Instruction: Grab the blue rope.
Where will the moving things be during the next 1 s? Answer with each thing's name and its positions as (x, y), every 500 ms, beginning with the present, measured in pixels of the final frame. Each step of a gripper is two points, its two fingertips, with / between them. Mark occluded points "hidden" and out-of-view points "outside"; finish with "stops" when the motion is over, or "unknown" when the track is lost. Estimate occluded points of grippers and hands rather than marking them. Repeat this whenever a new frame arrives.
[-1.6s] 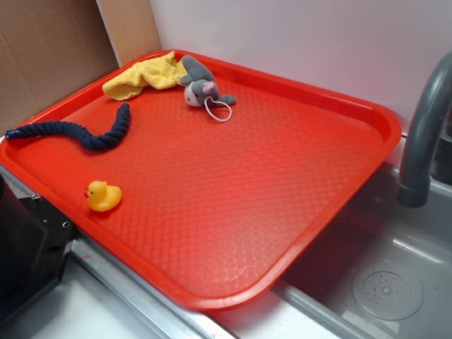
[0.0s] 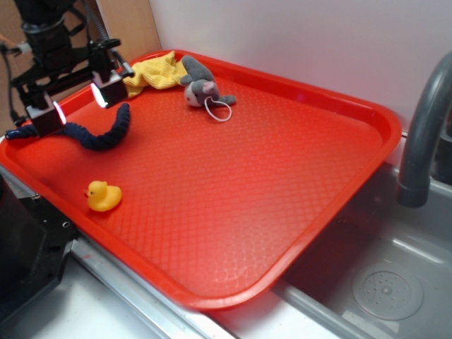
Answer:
robot's right gripper: (61, 124)/(111, 100) (55, 147)/(102, 126) (80, 144)/(111, 133)

